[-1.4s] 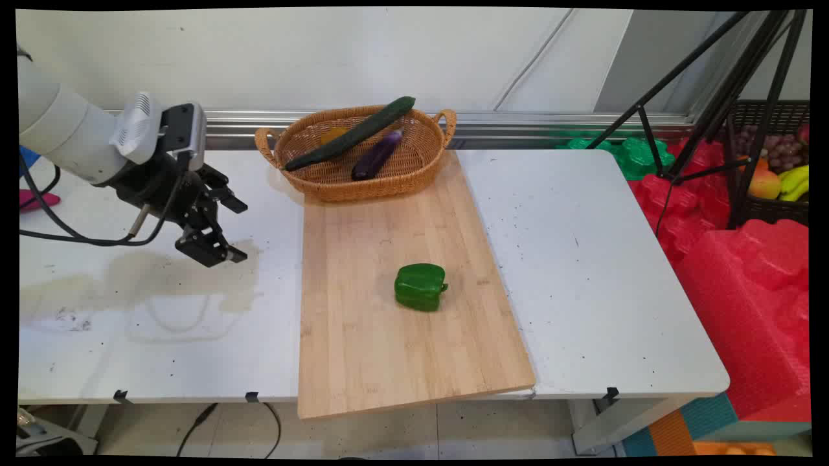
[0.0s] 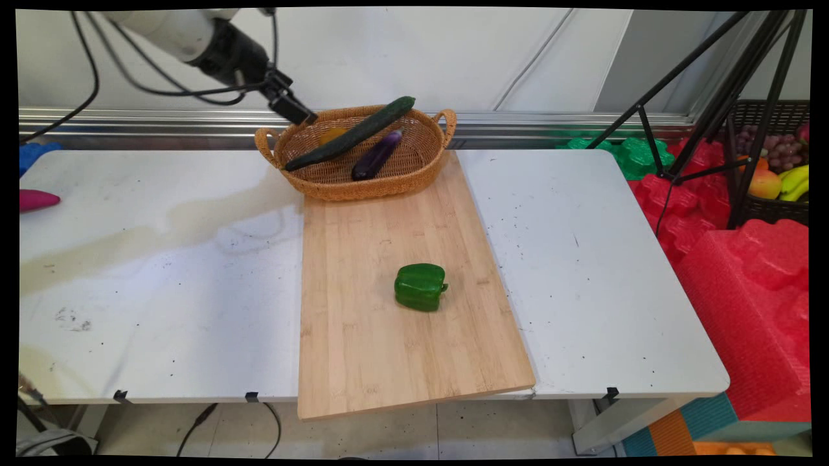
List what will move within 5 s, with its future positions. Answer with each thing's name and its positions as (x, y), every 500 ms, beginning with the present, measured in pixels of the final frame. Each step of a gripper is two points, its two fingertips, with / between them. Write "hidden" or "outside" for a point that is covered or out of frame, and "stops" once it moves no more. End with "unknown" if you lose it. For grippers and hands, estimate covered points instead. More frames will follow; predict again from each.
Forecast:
long green cucumber: (352, 136) (352, 136) (352, 136) (352, 136) (353, 138) (355, 130) (353, 117) (359, 154) (374, 195) (388, 217) (399, 232)
black robot gripper: (308, 123)/(316, 116) (330, 128)/(332, 119) (351, 133)/(348, 121) (367, 141)/(357, 125) (370, 141)/(362, 128) (369, 131)/(361, 120) (371, 121)/(364, 107) (382, 153)/(374, 139) (398, 199)/(391, 184) (410, 221)/(404, 205) (421, 236)/(414, 220)

